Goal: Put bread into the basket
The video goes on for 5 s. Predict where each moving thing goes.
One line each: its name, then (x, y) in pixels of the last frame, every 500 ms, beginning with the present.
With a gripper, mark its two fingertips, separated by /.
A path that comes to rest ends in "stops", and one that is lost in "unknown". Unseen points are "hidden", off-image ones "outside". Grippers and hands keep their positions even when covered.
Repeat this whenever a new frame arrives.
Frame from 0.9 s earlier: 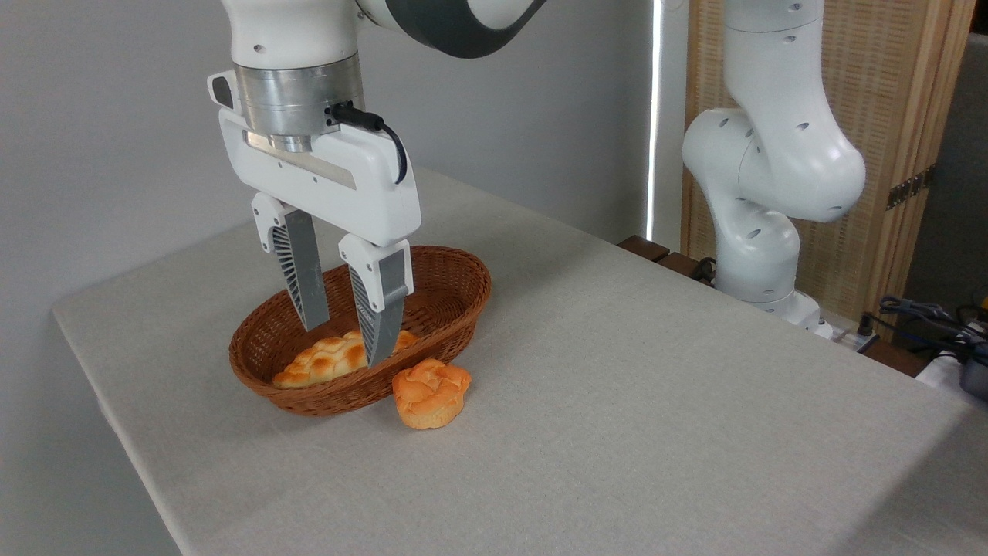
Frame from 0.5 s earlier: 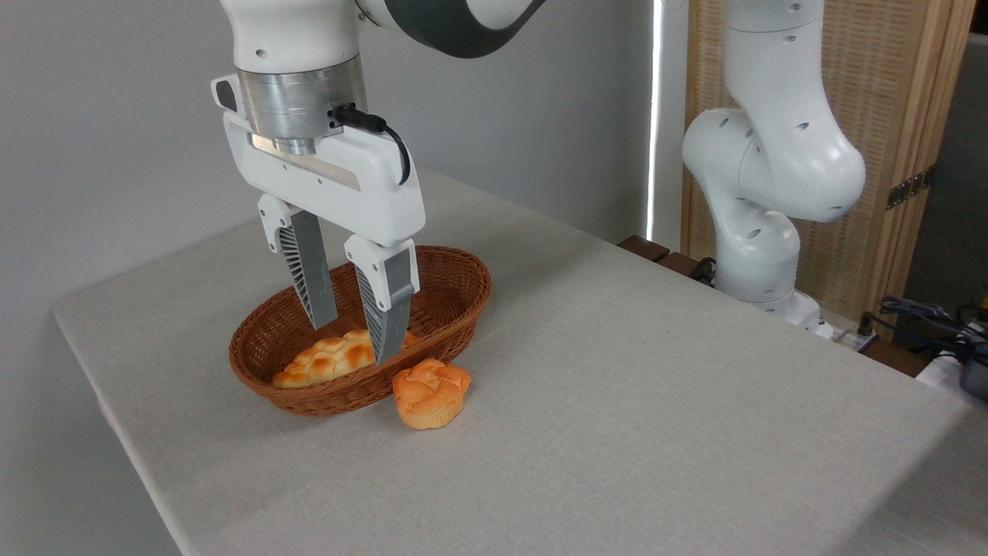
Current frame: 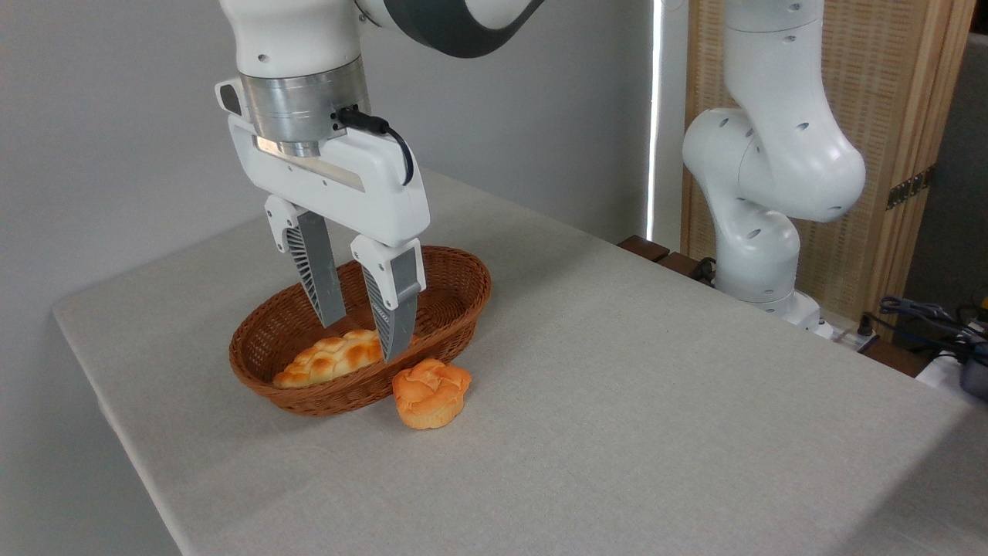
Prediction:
robot gripper: (392, 358)/(332, 324) (392, 358)/(332, 324) (394, 360)/(339, 324) (397, 361)/(346, 324) (407, 378)/(390, 330) (417, 394)/(434, 335) (420, 402)/(449, 346) (424, 411)/(465, 356) (419, 416)/(464, 362) (412, 422)/(460, 368) (419, 416)/(457, 371)

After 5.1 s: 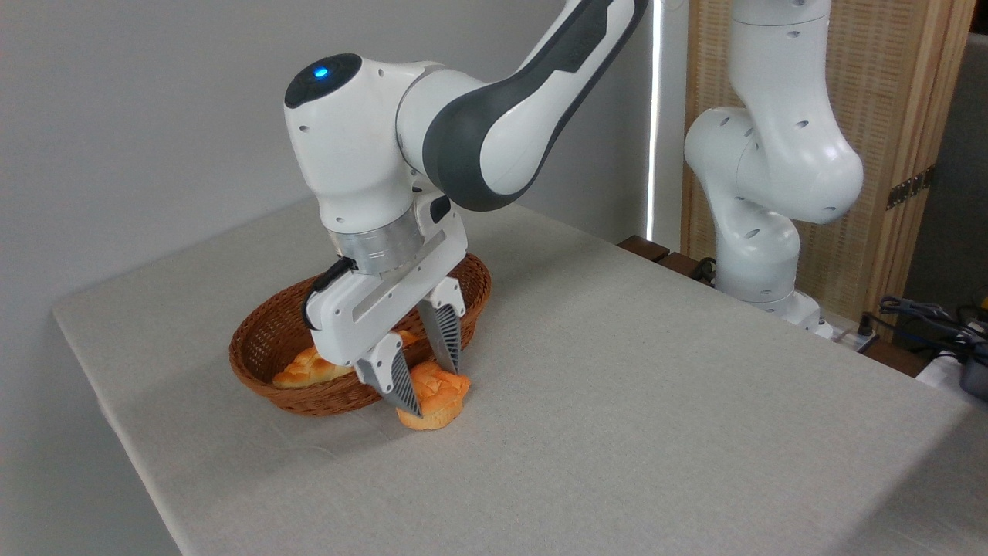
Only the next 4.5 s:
round orange bread roll: (431, 395) (429, 397) (412, 379) (390, 356) (370, 335) (354, 314) (355, 302) (368, 297) (380, 291) (383, 290)
robot gripper: (420, 415)/(457, 372) (426, 412)/(453, 380) (414, 391)/(433, 360) (396, 366)/(409, 334) (381, 342)/(388, 312) (370, 319)/(370, 295) (362, 316)/(352, 288) (355, 325)/(334, 288) (349, 335)/(315, 287) (368, 349)/(322, 307)

